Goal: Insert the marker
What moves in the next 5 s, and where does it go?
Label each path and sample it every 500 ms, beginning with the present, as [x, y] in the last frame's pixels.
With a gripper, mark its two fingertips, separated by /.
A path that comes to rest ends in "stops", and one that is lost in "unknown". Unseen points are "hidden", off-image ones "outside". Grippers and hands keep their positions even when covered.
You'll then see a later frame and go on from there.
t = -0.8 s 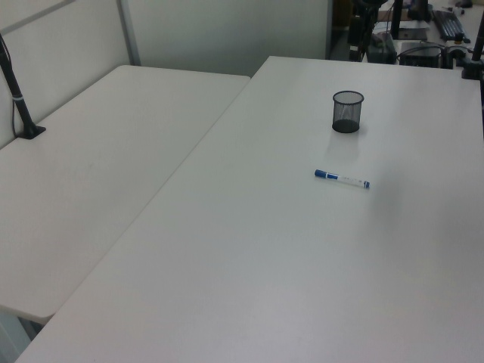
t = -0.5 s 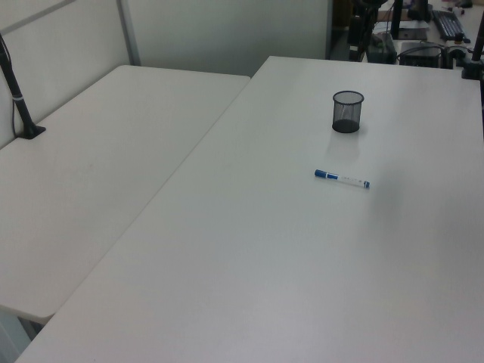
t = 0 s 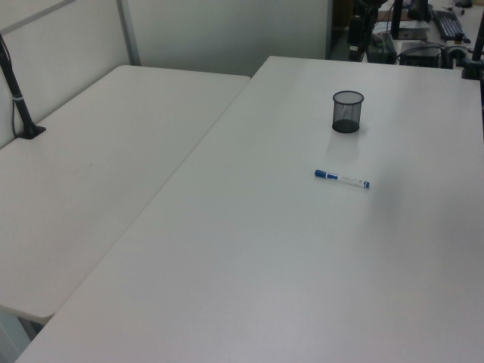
blue and white marker: [342, 179] [342, 179] [342, 179] [342, 179] [342, 179] [342, 179] [342, 179] [342, 178] [336, 160] [338, 104] [336, 73]
gripper: [365, 45]/[354, 59] [365, 45]/[354, 59] [365, 45]/[354, 59] [363, 50]/[357, 65] [358, 86]/[356, 102] [341, 132]/[335, 148] [330, 156]/[322, 170] [324, 171]/[319, 178] [318, 161]/[315, 164] [323, 87]/[320, 90] [321, 60]/[319, 62]

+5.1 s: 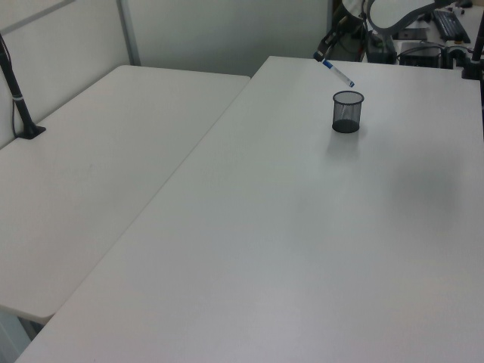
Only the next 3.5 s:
blue and white marker: [334, 70] [338, 76] [343, 89] [344, 100] [345, 104] stops
gripper: [320, 57]/[317, 59] [324, 61]/[321, 64] [328, 75]/[326, 78] [329, 76]/[325, 82] [334, 57]/[321, 71] [349, 33]/[335, 44] [381, 32]/[367, 43] [369, 42]/[357, 53]

